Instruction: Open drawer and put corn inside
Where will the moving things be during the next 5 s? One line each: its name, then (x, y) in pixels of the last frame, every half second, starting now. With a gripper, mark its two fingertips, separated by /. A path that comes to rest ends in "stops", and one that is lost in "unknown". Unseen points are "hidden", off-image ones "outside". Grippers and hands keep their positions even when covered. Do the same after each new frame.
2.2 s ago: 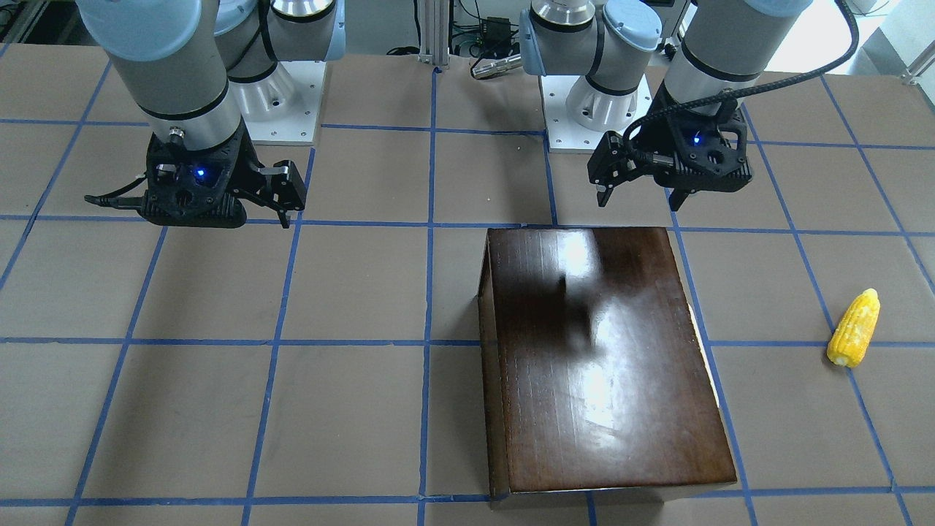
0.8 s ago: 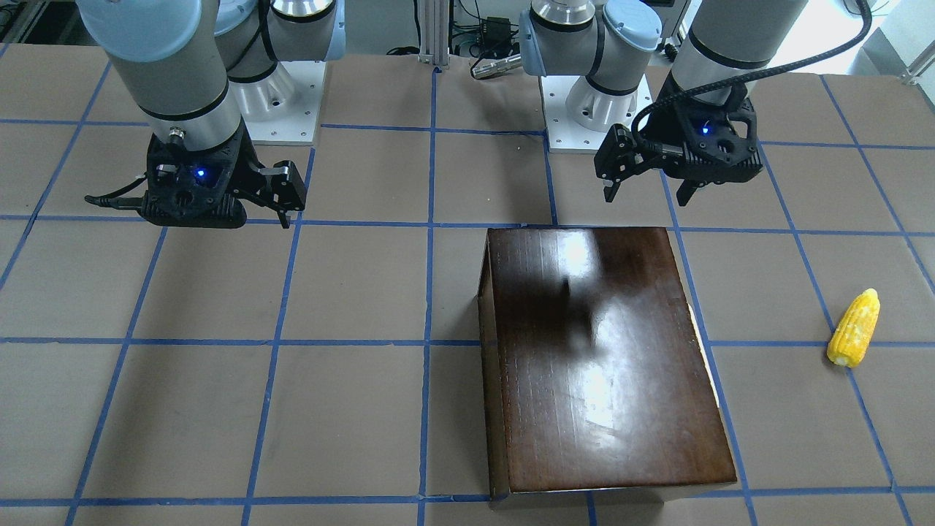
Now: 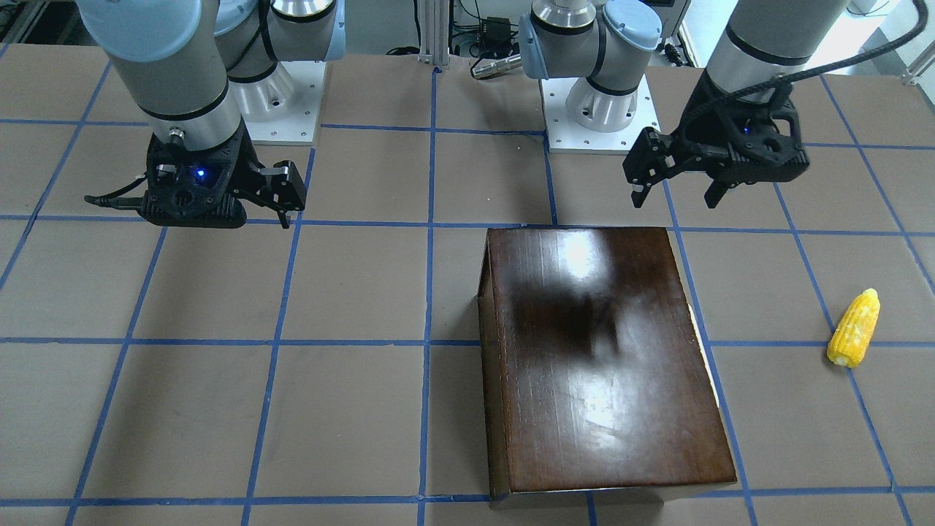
robot's left gripper: (708, 207)/(641, 207) (789, 230)/(723, 229) (820, 270)/(764, 265) (807, 314)/(756, 303) (781, 341)/(734, 328) (755, 359)/(711, 344) (735, 368)/(694, 352) (728, 373)/(687, 357) stops

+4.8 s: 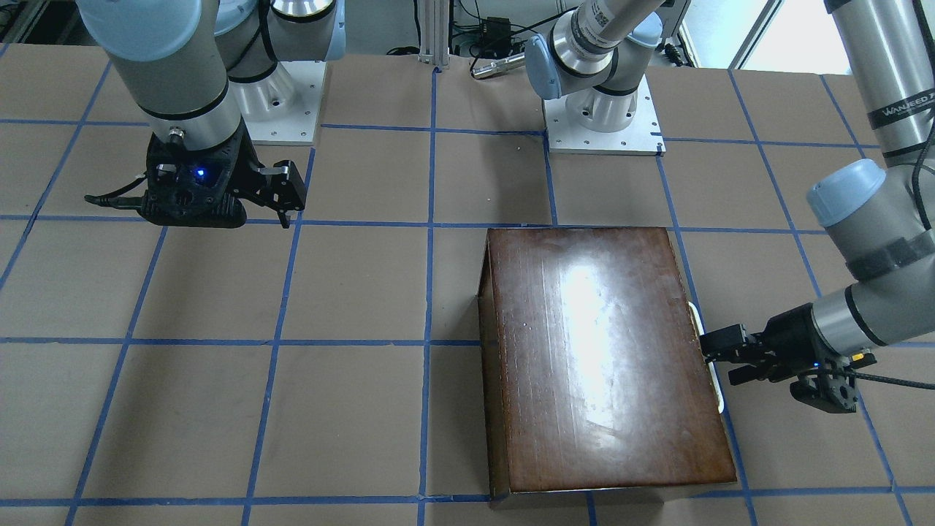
wooden drawer with white handle: (611, 358) (615, 358) (619, 358) (623, 358) (629, 358) (637, 358) (645, 358) (659, 358) (673, 358) (684, 358) (692, 358)
robot's left gripper: (725, 379)/(686, 364) (731, 378)/(691, 363) (736, 376)/(695, 361) (740, 373)/(699, 358) (744, 372)/(702, 356) (755, 373)/(714, 355) (765, 375)/(724, 357) (781, 377)/(740, 357) (796, 379)/(753, 357) (815, 380)/(772, 357) (837, 379)/(792, 355)

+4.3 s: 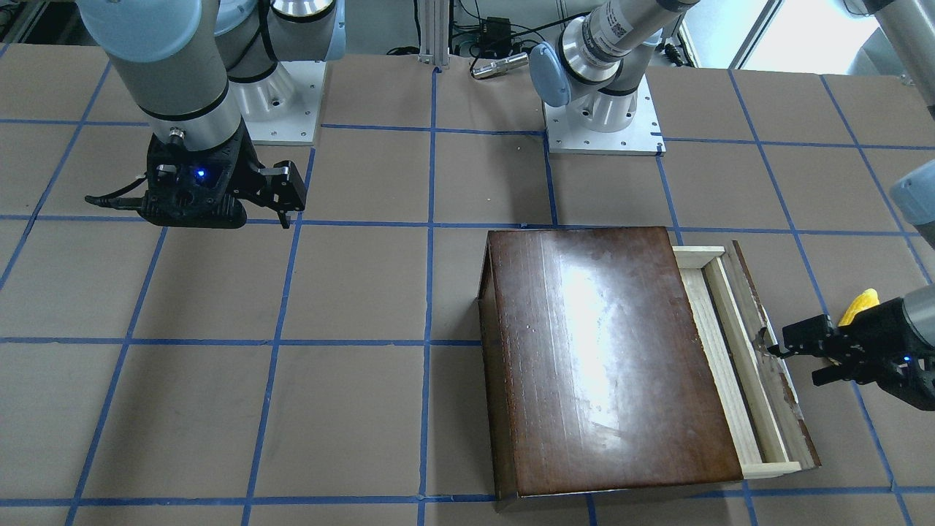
yellow corn cob: (853, 327) (853, 327) (853, 327) (853, 327) (853, 327) (853, 327) (853, 327) (853, 327) (869, 328) (899, 329) (909, 322)
wooden drawer with white handle: (681, 358) (689, 358) (697, 358) (705, 358) stops
robot's left gripper: (808, 379)/(765, 358) (829, 378)/(785, 355) (843, 375)/(799, 352) (891, 342)/(842, 321) (918, 332)/(870, 305) (897, 339)/(851, 310) (875, 337)/(831, 309) (869, 339)/(825, 312) (860, 333)/(839, 320) (901, 331)/(878, 319) outside/(916, 321)

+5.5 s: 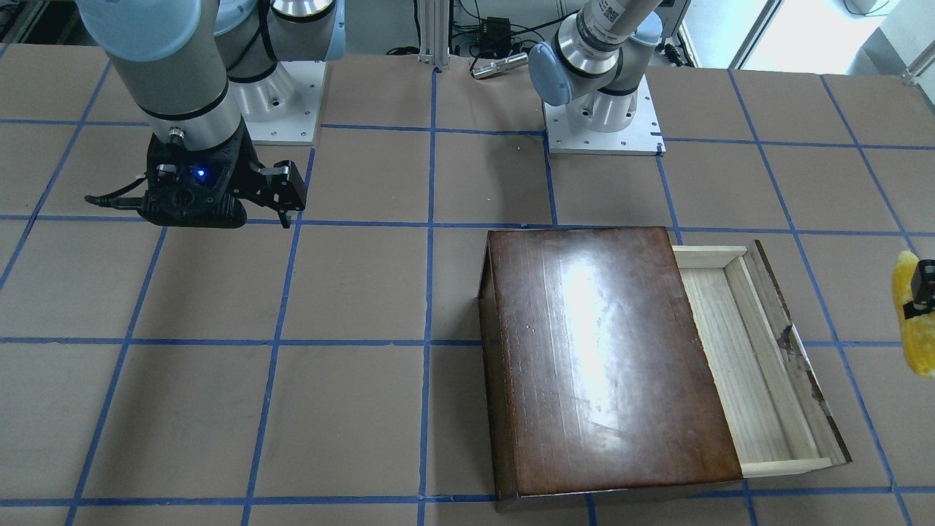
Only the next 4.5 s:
yellow corn cob: (916, 313) (812, 326) (775, 340) (754, 352) (756, 357) stops
robot's left gripper: (895, 318)/(876, 315) (810, 329)/(792, 328) (761, 342)/(745, 341) (752, 355)/(739, 354) (764, 357)/(728, 355) (782, 353)/(725, 349) (783, 308)/(719, 304) (683, 268)/(613, 265) (619, 257)/(550, 250) (639, 257)/(570, 252)

